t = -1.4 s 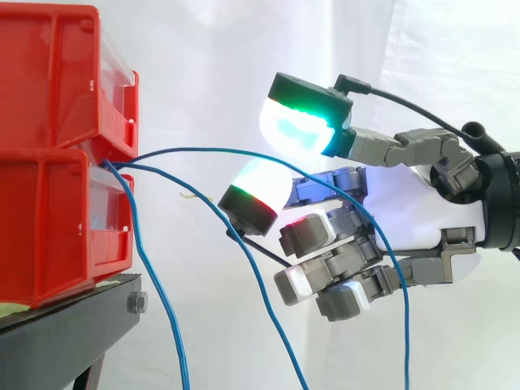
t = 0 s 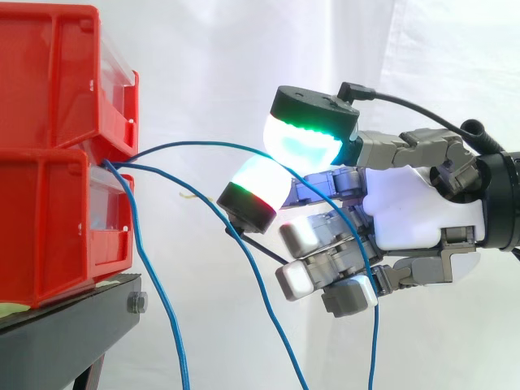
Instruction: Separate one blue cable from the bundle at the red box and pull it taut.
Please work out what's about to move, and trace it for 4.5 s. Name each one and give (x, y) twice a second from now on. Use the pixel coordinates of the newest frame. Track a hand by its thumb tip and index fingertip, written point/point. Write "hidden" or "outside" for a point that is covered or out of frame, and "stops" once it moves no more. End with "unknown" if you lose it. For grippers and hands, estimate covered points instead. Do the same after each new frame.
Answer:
blue cable: (318, 192) (332, 187) (346, 183) (349, 184) (346, 197) (344, 218) stops
five-fingered robot hand: (292, 154)/(265, 170) (293, 156)/(267, 171) (294, 158)/(269, 172) (296, 161)/(271, 174) (300, 177)/(275, 190) (307, 203)/(283, 215) stops

